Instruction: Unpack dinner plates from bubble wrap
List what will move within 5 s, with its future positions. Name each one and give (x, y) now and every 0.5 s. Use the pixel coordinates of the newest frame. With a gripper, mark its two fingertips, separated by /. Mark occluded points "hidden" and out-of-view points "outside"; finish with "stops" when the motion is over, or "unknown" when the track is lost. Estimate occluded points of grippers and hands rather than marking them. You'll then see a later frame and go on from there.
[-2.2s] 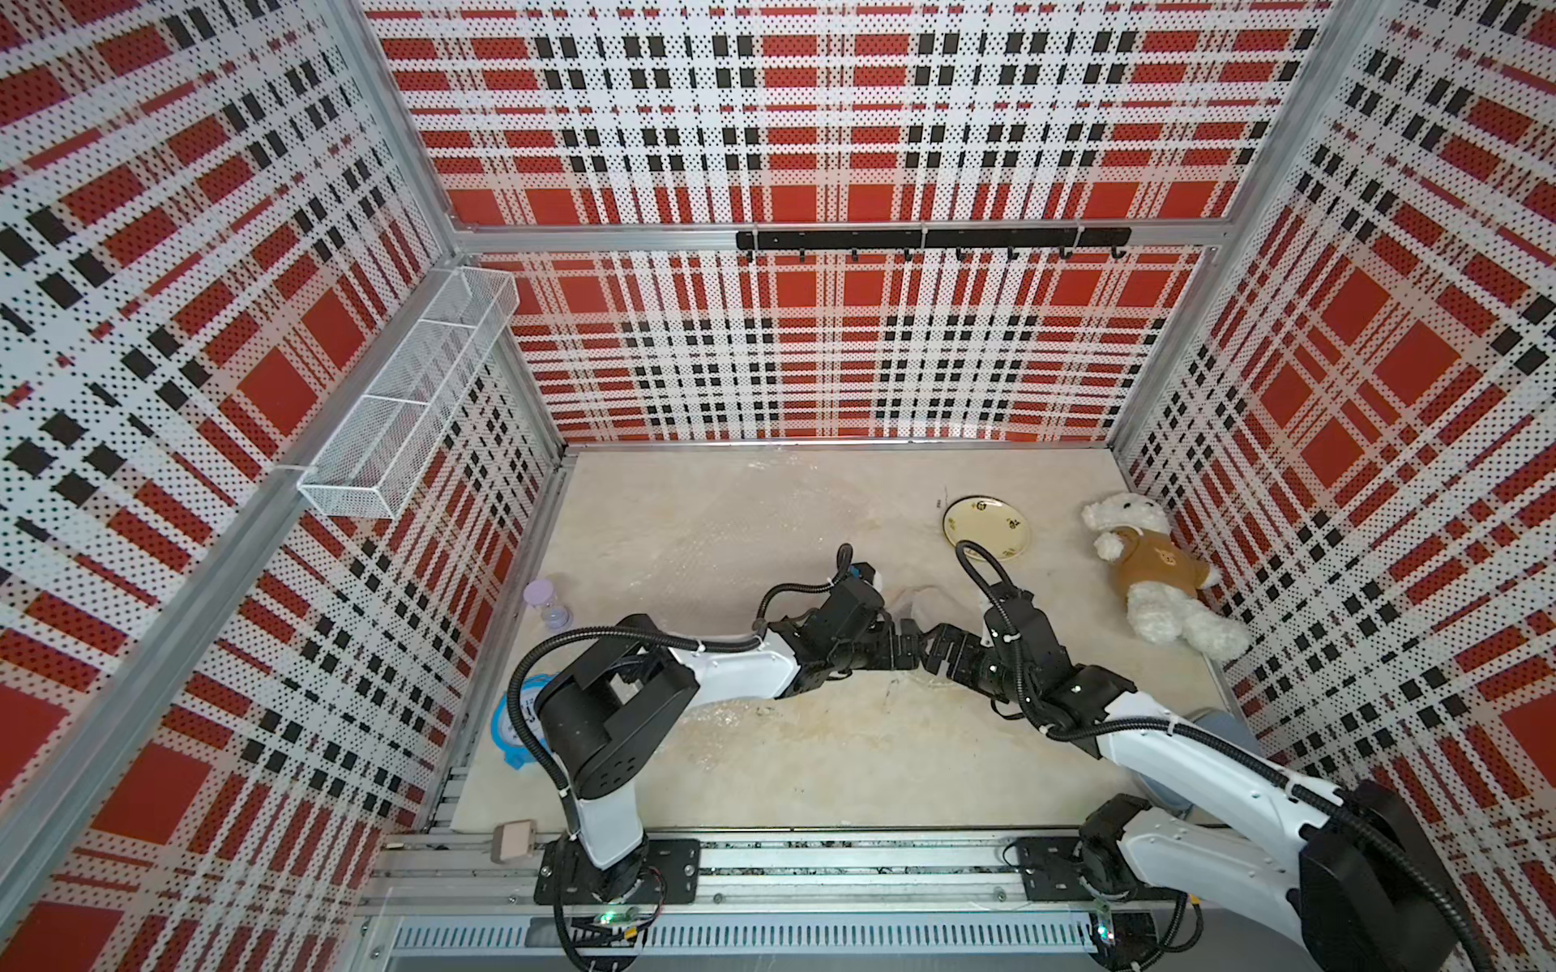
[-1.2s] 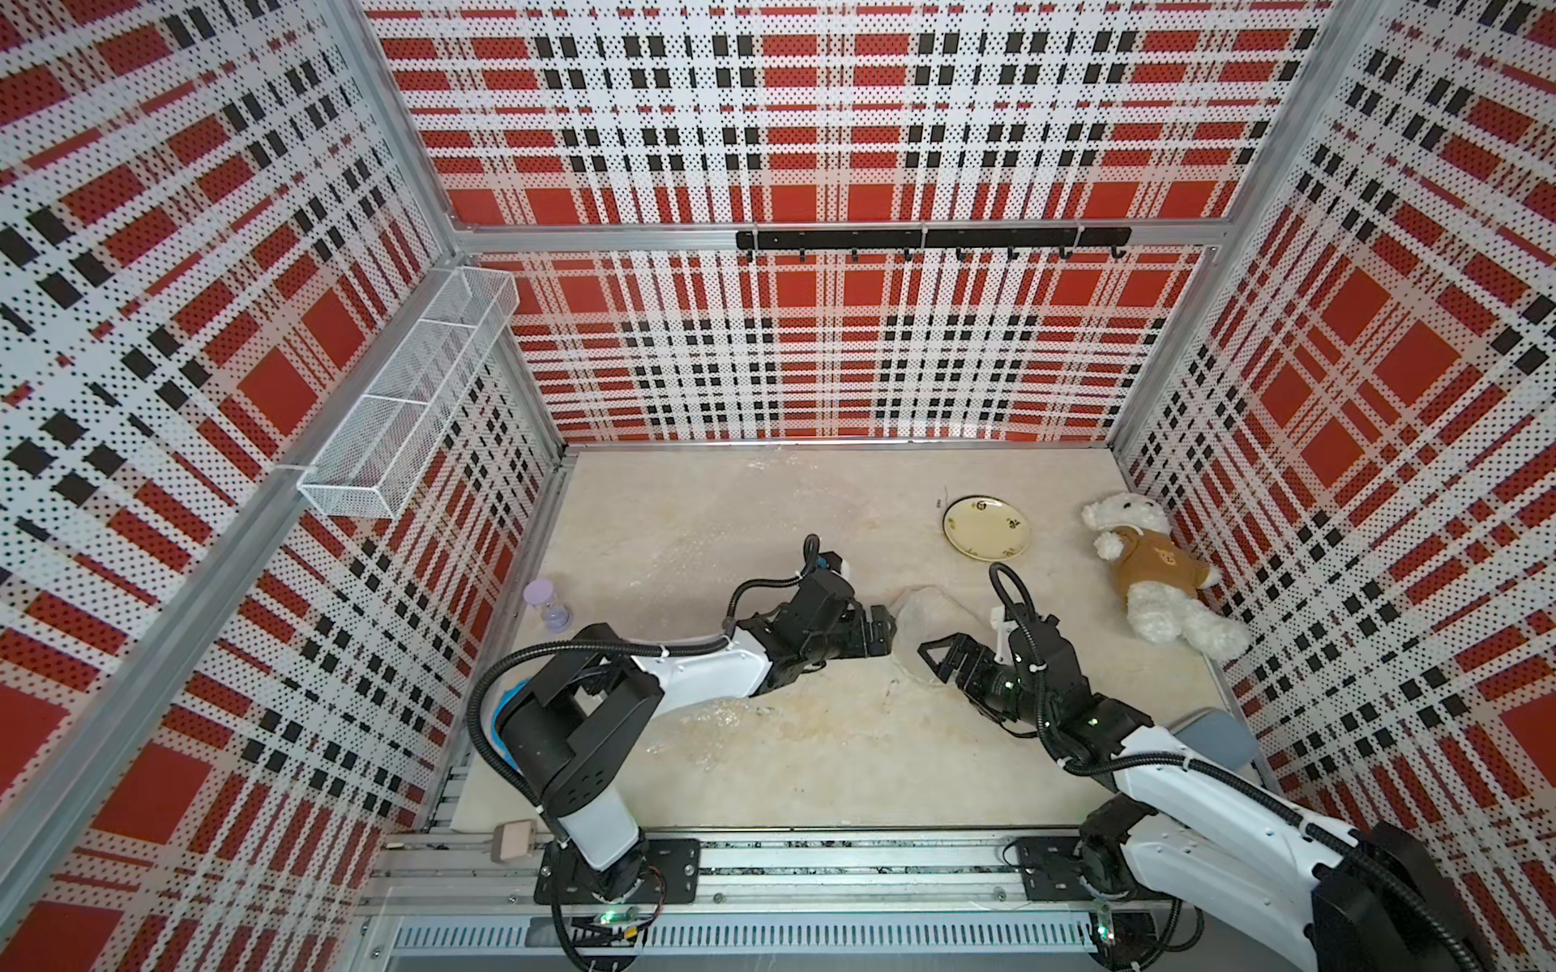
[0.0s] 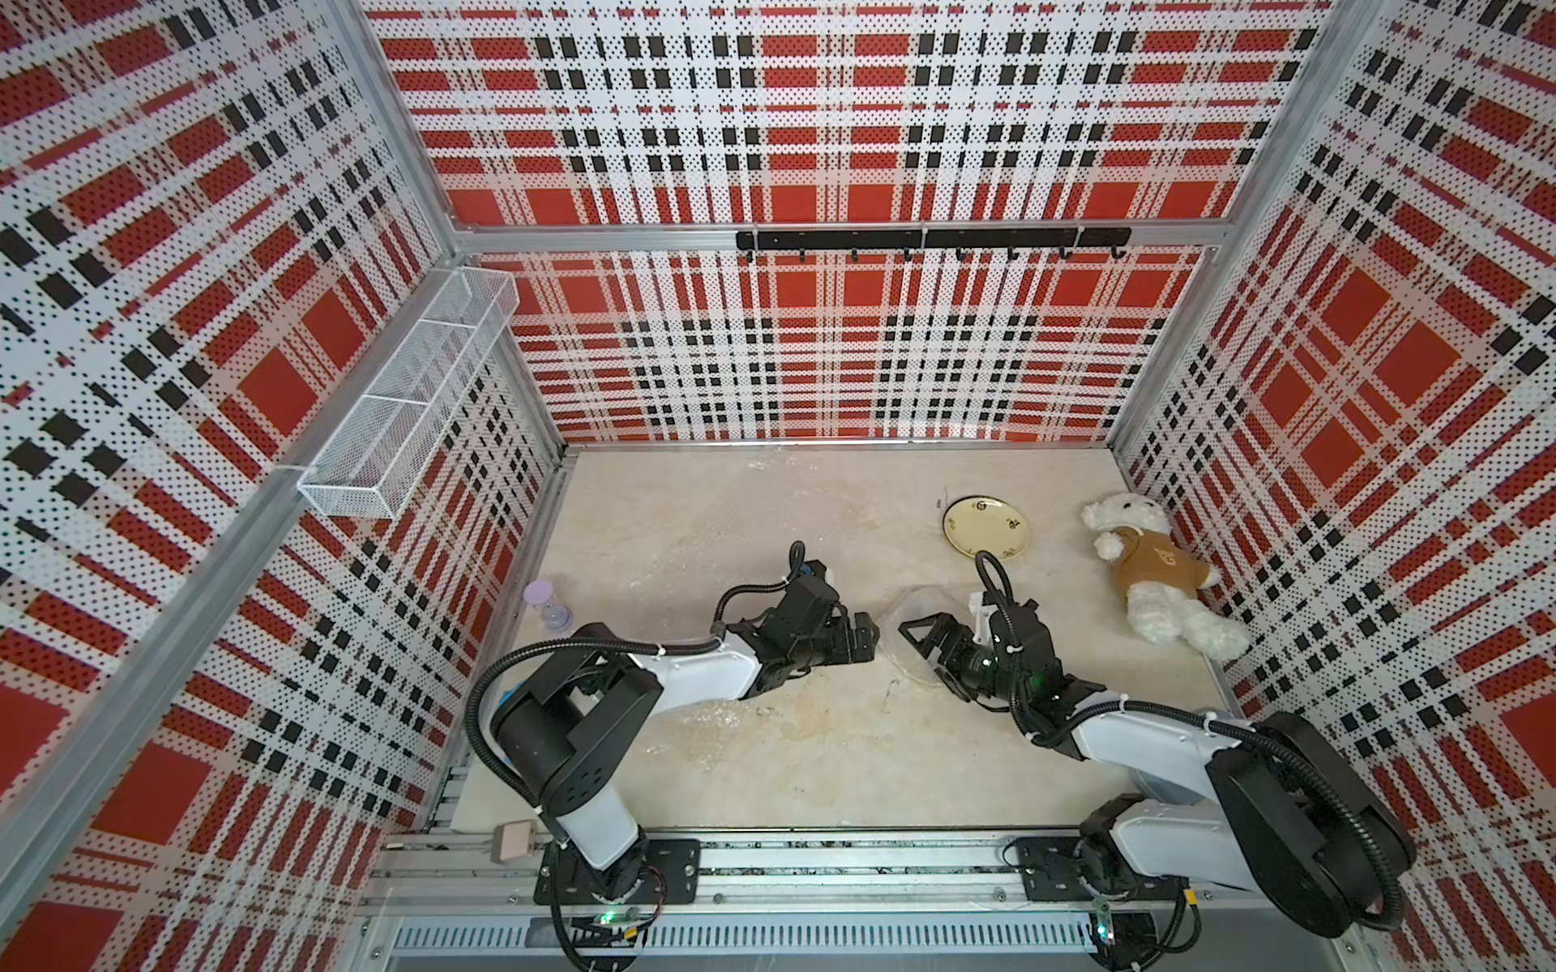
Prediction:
robot's left gripper: (824, 638)/(877, 633) (827, 643)/(880, 639) (830, 644)/(883, 640) (829, 641)/(882, 638) (827, 632)/(879, 628) (830, 624)/(882, 621) (829, 621)/(880, 618) (833, 620)/(884, 617) (842, 617)/(892, 616) (849, 622)/(898, 620) (855, 627)/(902, 626)
robot's right gripper: (901, 628)/(927, 659) (885, 630)/(911, 660) (880, 625)/(901, 653) (877, 618)/(893, 641) (877, 616)/(891, 635) (880, 623)/(886, 631) (886, 628)/(888, 631) (885, 632)/(885, 632) (890, 629)/(890, 629) (901, 631)/(901, 631) (905, 638)/(906, 638)

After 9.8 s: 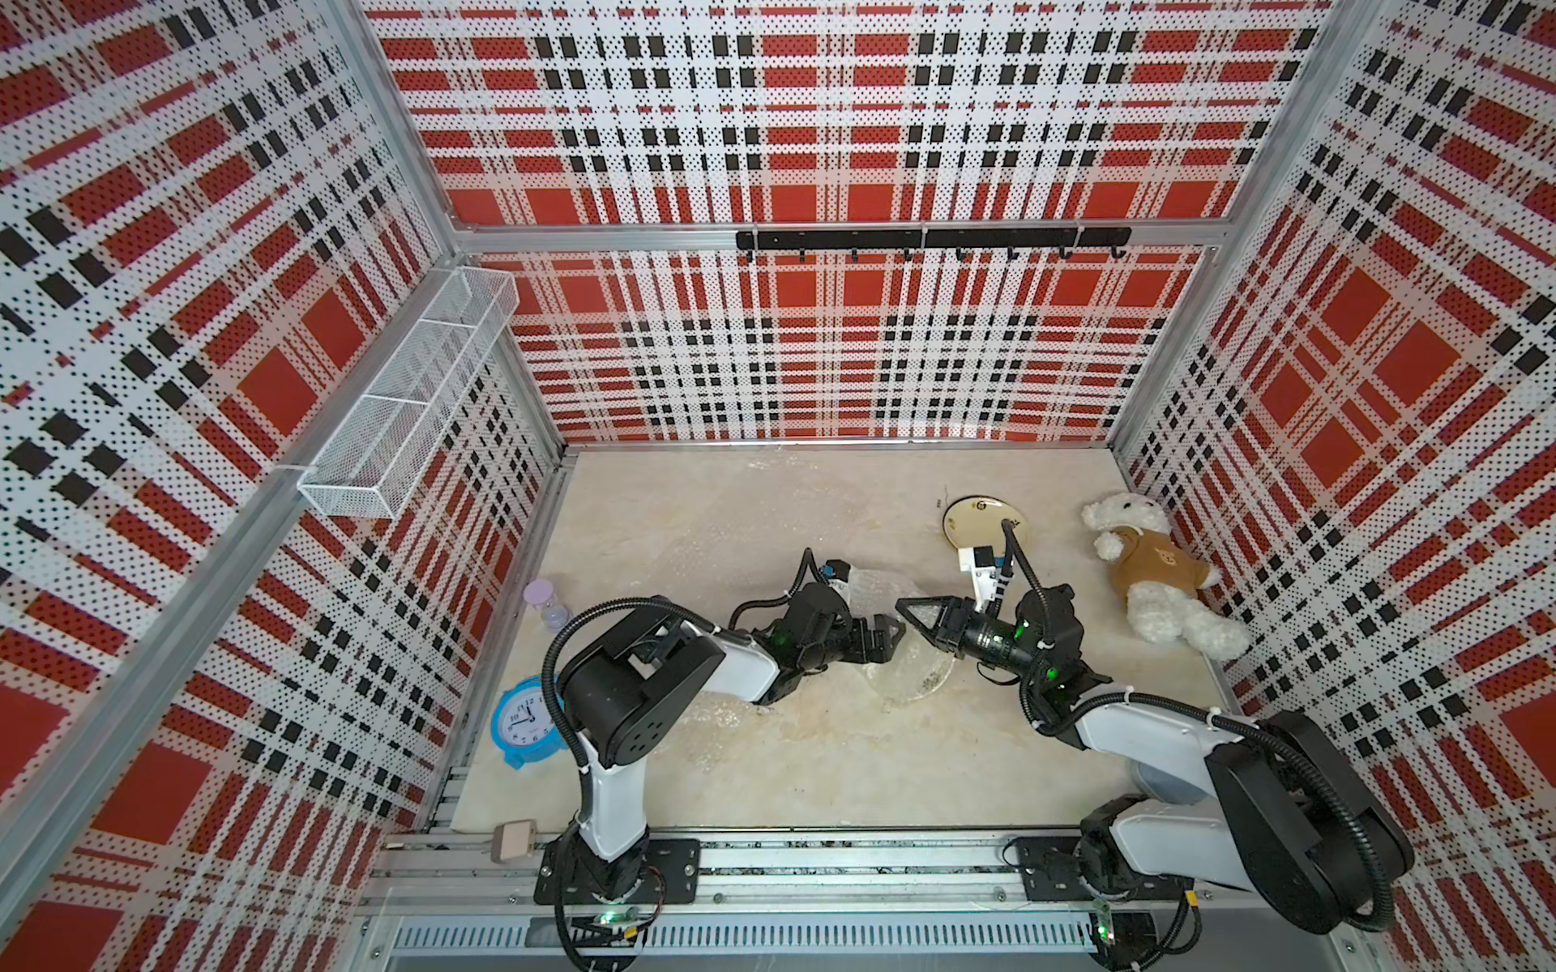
clear bubble wrap: (909, 639) (914, 637) (929, 635) (942, 633) (945, 628) (948, 624) stops
robot's left gripper: (853, 629)/(899, 632) (852, 629)/(900, 633) (847, 634)/(896, 638) (843, 637)/(893, 641) (837, 638)/(888, 641) (822, 641)/(873, 641) (819, 634)/(871, 632) stops
robot's right gripper: (897, 604)/(898, 604) (908, 602)/(908, 603) (929, 589)/(932, 592) (947, 570)/(961, 581) (962, 546)/(987, 558) (967, 564)/(1004, 580) (965, 574)/(1010, 592) (957, 582)/(1006, 598) stops

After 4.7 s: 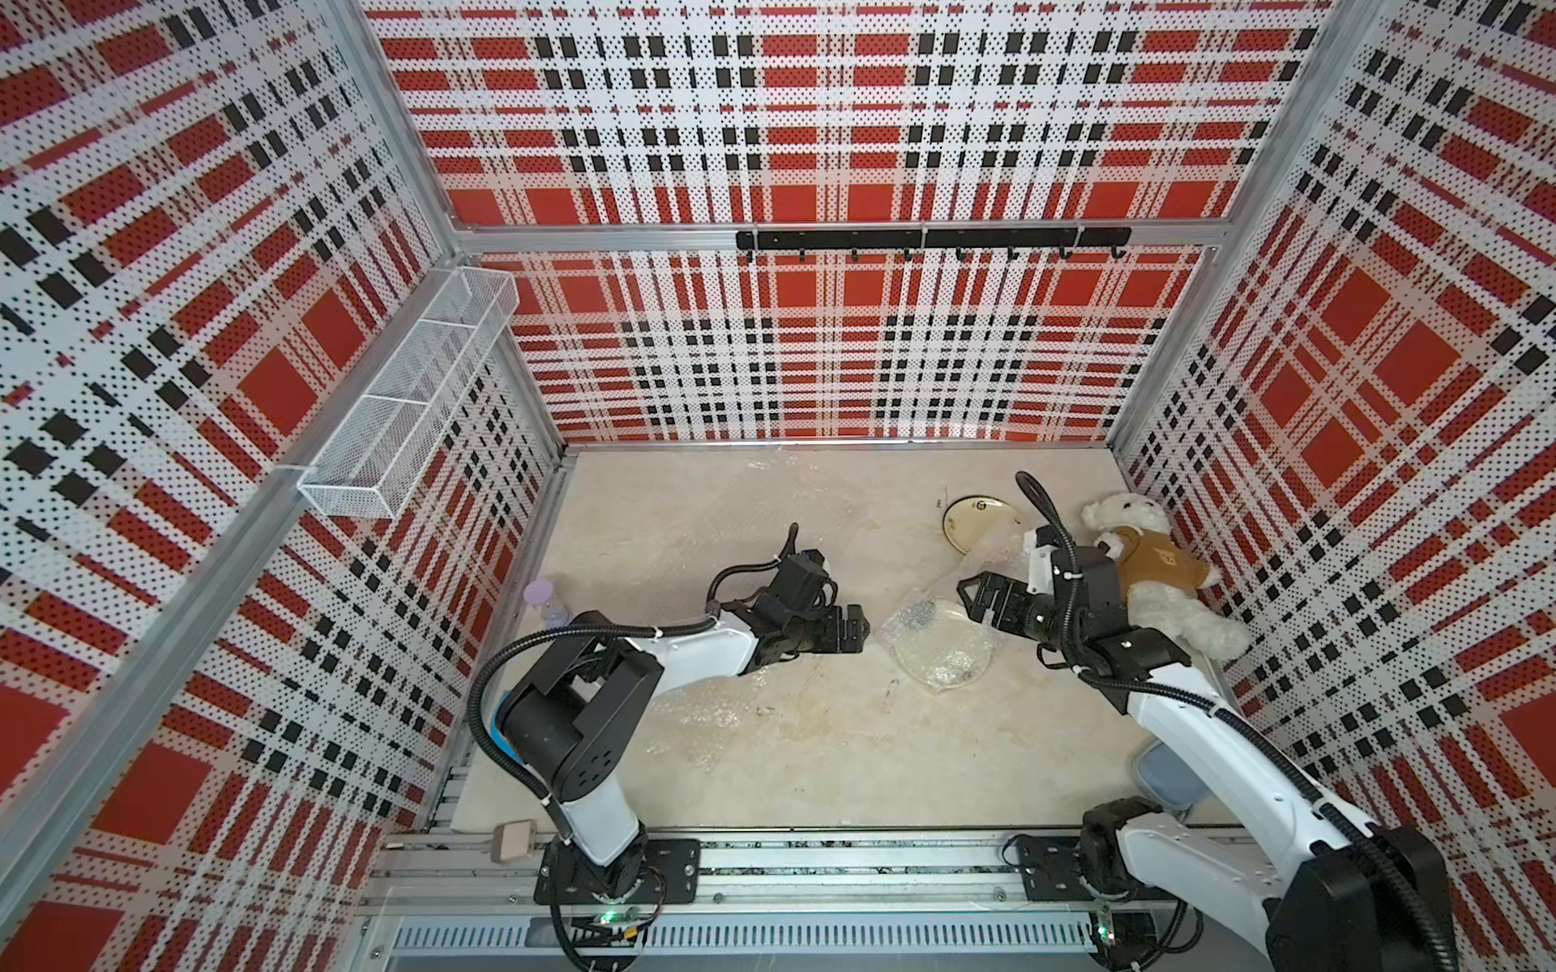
robot's left gripper: (814, 629)/(867, 628) (812, 630)/(865, 629) (816, 619)/(869, 625) (832, 598)/(881, 615) (854, 604)/(900, 625) (871, 615)/(905, 634) (878, 616)/(909, 636) (895, 602)/(924, 620) (908, 605)/(926, 615) (915, 612)/(919, 615) (902, 612)/(906, 615)

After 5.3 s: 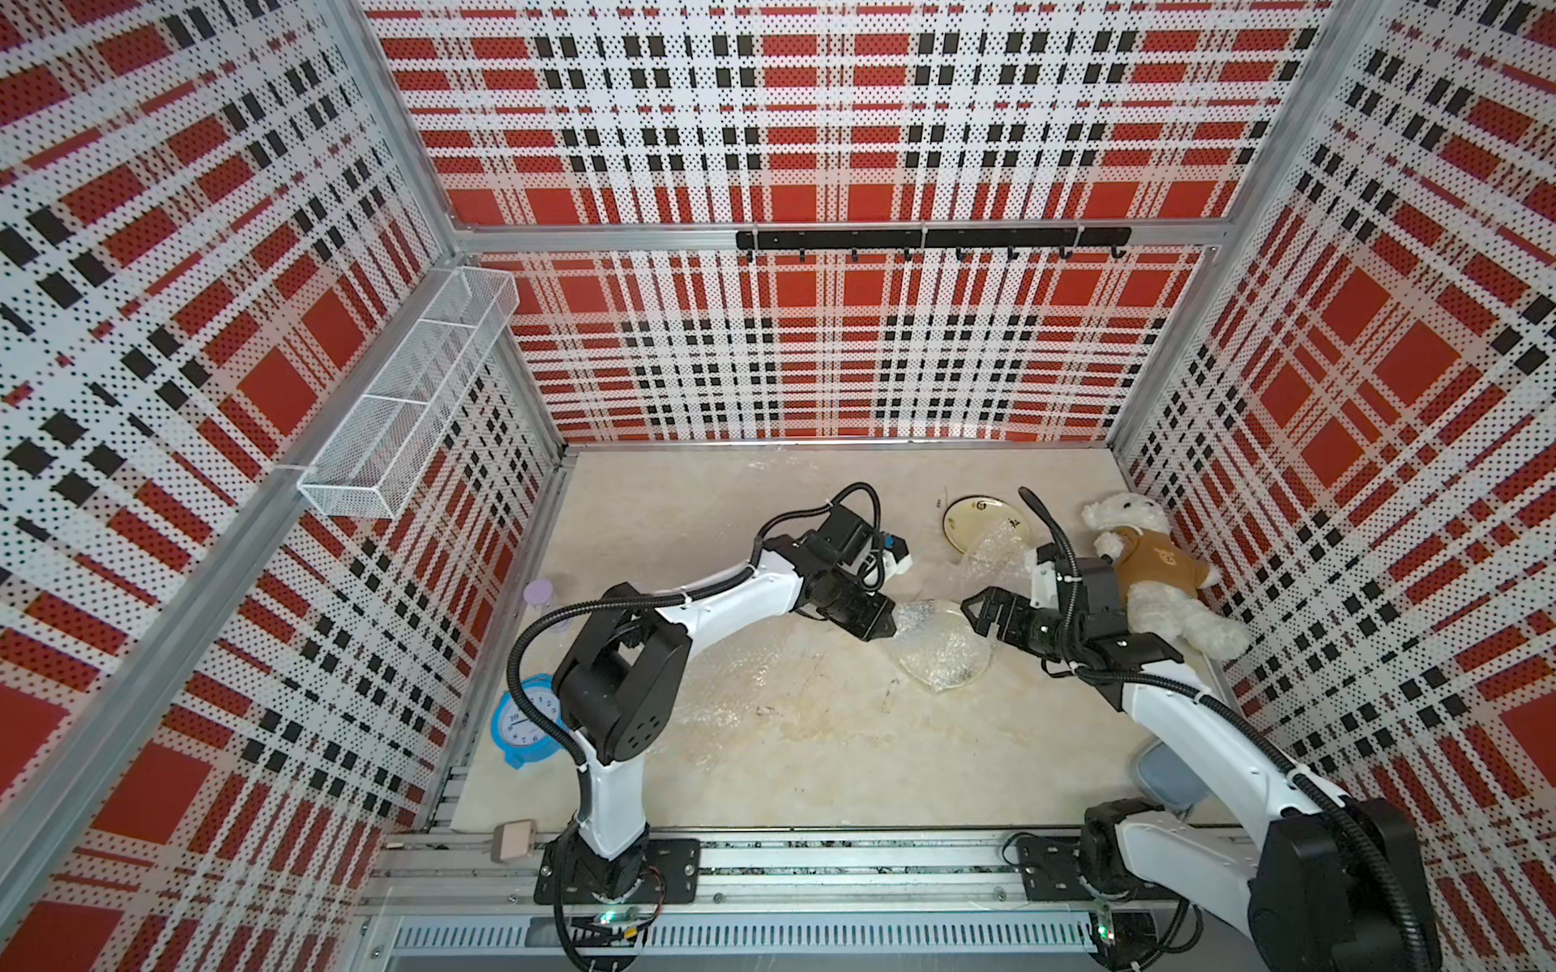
clear bubble wrap: (951, 615) (947, 618) (944, 621) (939, 626) (935, 631) (932, 635) stops
robot's left gripper: (891, 631)/(896, 633) (864, 659)/(871, 663) (842, 645)/(859, 653) (796, 593)/(829, 600) (800, 596)/(835, 601) (801, 595)/(836, 600) (805, 594)/(842, 600) (847, 589)/(889, 604) (891, 601)/(940, 633) (897, 613)/(934, 644) (899, 616)/(926, 638)
robot's right gripper: (964, 605)/(1011, 624) (959, 605)/(1004, 624) (933, 622)/(977, 638) (900, 651)/(940, 656) (876, 683)/(916, 682) (867, 672)/(905, 666) (862, 664)/(901, 657) (920, 610)/(962, 621) (961, 612)/(1002, 634) (978, 609)/(1016, 635) (977, 613)/(1015, 639)

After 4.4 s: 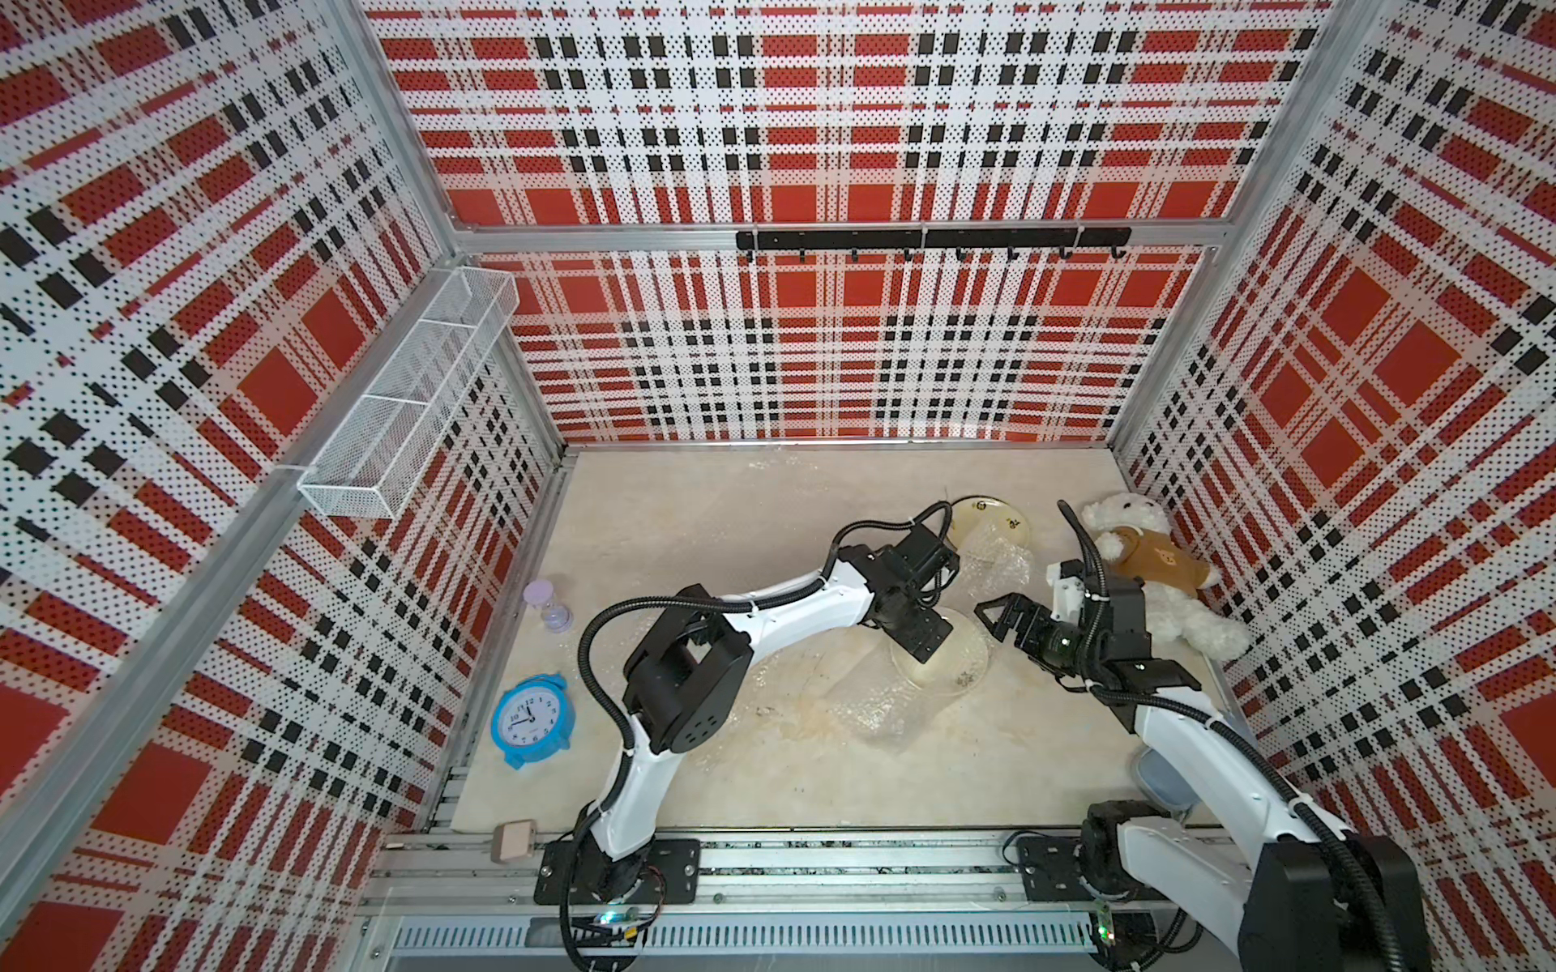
cream plate with dark patch: (938, 644) (938, 644) (938, 644) (938, 644) (938, 644) (934, 642) (919, 637) (896, 627) (880, 620) stops
clear bubble wrap: (929, 644) (929, 644) (929, 644) (929, 644) (929, 644) (926, 642) (915, 637) (895, 627) (875, 623) (863, 628) (850, 634)
robot's left gripper: (897, 612)/(937, 646) (899, 615)/(926, 638) (915, 618)/(945, 645) (908, 622)/(928, 638) (911, 625)/(913, 626) (893, 608)/(895, 610) (856, 592)/(858, 592) (825, 590)/(827, 591) (805, 583)/(829, 591) (771, 568)/(801, 573) (770, 572)/(801, 575)
robot's right gripper: (977, 608)/(1016, 634) (977, 613)/(1015, 639) (976, 613)/(1014, 640) (976, 614)/(1013, 641) (976, 615)/(1013, 641) (976, 615)/(1013, 641) (984, 610)/(1026, 638) (959, 595)/(1009, 617) (908, 596)/(961, 609) (879, 597)/(936, 604) (879, 602)/(936, 606)

